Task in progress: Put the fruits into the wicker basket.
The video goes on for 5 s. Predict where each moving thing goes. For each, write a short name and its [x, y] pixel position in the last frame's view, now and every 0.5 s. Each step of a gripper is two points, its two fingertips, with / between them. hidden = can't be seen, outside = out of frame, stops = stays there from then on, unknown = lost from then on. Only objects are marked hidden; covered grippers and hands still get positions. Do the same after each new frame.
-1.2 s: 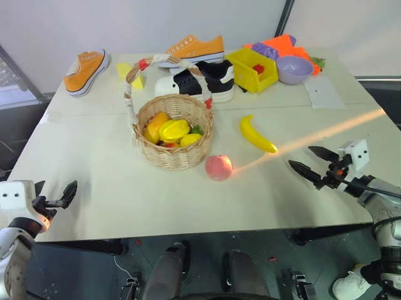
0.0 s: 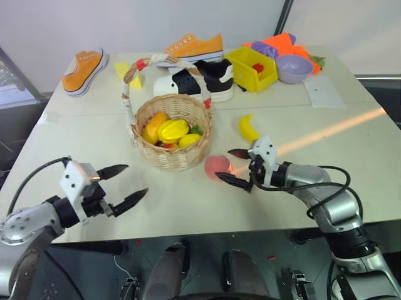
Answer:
pink peach: [218, 167] [214, 164] [207, 145] [178, 128] [172, 138] [172, 138] [172, 138] [172, 138] [172, 138] [175, 128] [246, 110]
yellow banana: [254, 136] [254, 136] [253, 135] [249, 134] [249, 134] [246, 130] [205, 118] [161, 115] [168, 119] [176, 109] [259, 98]
wicker basket: [171, 124] [171, 124] [170, 125] [165, 126] [165, 126] [165, 126] [165, 126] [165, 126] [165, 126] [173, 117] [250, 102]
left gripper: [129, 166]/[148, 189] [143, 172]/[161, 197] [139, 168]/[158, 191] [139, 152]/[161, 174] [159, 149]/[179, 173] [161, 149]/[181, 173] [137, 153]/[157, 173] [126, 149]/[147, 169] [134, 145]/[156, 165] [143, 141]/[165, 162] [152, 139]/[173, 160]
right gripper: [227, 151]/[215, 173] [220, 153]/[208, 174] [214, 134]/[202, 154] [201, 110]/[182, 132] [258, 127]/[241, 140] [253, 131]/[242, 139] [218, 121]/[208, 132] [175, 115]/[166, 132] [192, 102]/[179, 122] [204, 89]/[198, 98] [283, 89]/[281, 94]

